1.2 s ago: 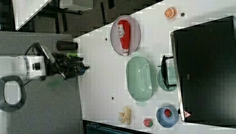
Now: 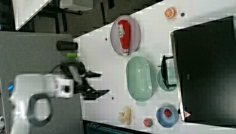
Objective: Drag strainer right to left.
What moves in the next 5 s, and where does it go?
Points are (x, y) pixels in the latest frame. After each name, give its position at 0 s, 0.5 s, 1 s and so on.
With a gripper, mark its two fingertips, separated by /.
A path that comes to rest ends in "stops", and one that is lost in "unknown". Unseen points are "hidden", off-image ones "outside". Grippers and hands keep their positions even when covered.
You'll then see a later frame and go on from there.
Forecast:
green oval strainer: (139, 79) (139, 79) (139, 79) (138, 78) (135, 78) (129, 80) (122, 82) (117, 82) (111, 83) (104, 82) (100, 82)
black robot gripper: (102, 75)/(110, 90) (118, 71)/(123, 86) (132, 67)/(136, 82) (136, 70)/(139, 84) (135, 72)/(137, 86) (128, 73)/(130, 87) (122, 75)/(123, 88) (117, 75)/(118, 88) (112, 76)/(113, 89) (106, 76)/(107, 88) (102, 76)/(103, 88)

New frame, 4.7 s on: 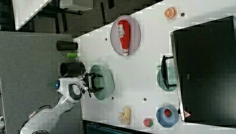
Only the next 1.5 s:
black robot gripper: (103, 76)/(104, 88) (100, 76)/(101, 88) (98, 77)/(100, 89) (98, 79)/(99, 91)

